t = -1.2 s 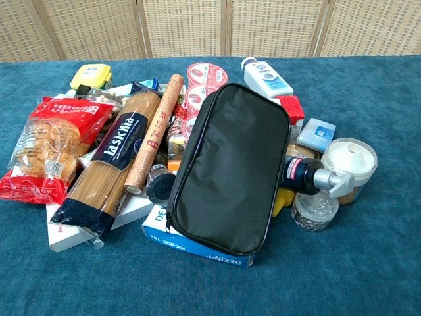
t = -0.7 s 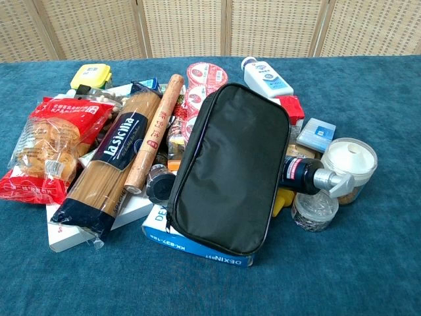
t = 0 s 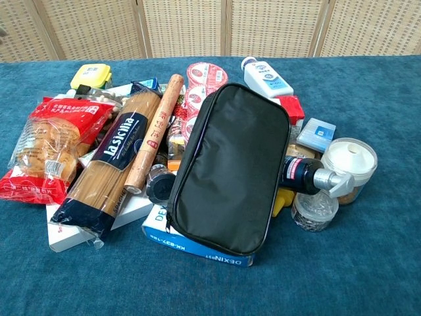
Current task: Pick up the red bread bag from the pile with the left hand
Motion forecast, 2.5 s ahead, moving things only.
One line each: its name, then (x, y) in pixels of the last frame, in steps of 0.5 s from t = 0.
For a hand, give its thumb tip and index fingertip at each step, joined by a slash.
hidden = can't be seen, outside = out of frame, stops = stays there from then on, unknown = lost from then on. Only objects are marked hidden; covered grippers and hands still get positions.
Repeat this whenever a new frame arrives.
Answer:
red bread bag: (55, 149) (55, 149) (54, 147) (42, 140) (21, 72) hidden
left robot hand: (0, 89)/(6, 33) (21, 131)/(50, 76) (65, 143)/(84, 94) (66, 141)/(78, 92) (35, 57)/(37, 29) outside

